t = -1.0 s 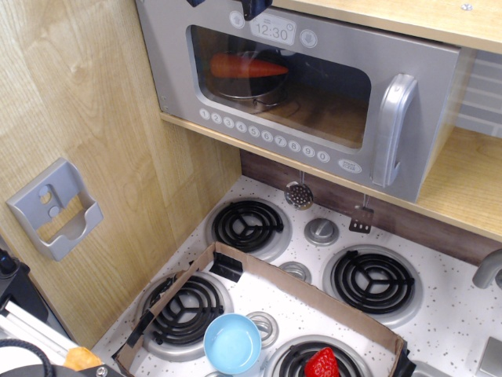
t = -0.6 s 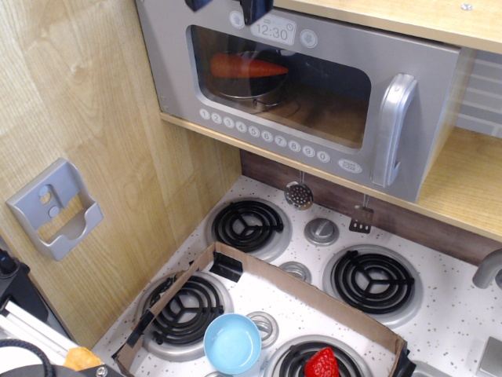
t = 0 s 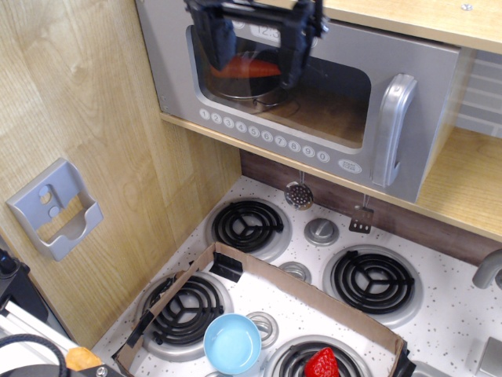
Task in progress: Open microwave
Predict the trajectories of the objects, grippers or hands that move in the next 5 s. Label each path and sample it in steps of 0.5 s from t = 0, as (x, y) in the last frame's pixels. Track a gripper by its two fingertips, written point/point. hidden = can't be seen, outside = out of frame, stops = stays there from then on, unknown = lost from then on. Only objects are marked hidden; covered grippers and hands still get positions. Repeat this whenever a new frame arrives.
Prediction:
grey microwave door: (292, 94) (292, 94) (292, 94) (292, 94) (292, 94) (292, 94) (286, 101) (272, 115) (262, 126) stops
black robot gripper: (220, 70)/(288, 87) (282, 107)/(358, 128) (332, 122)/(407, 146) (352, 121)/(422, 149) (351, 110)/(416, 137) (353, 106)/(408, 129) (354, 130)/(390, 143) (314, 165)/(361, 178) (256, 200)/(345, 218) (362, 207)/(438, 220) (487, 165)/(500, 188)

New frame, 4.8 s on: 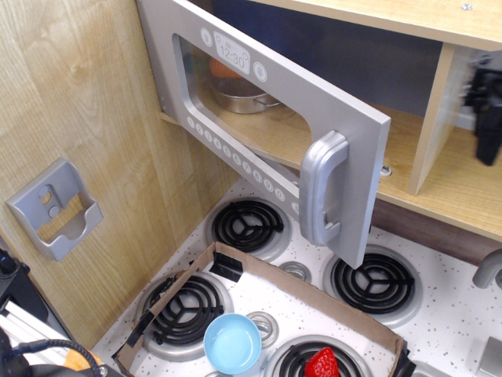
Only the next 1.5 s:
grey microwave door: (262, 126) (259, 127) (243, 136) (227, 144)
black robot gripper: (487, 165)/(500, 188) outside outside (254, 163)/(323, 188)

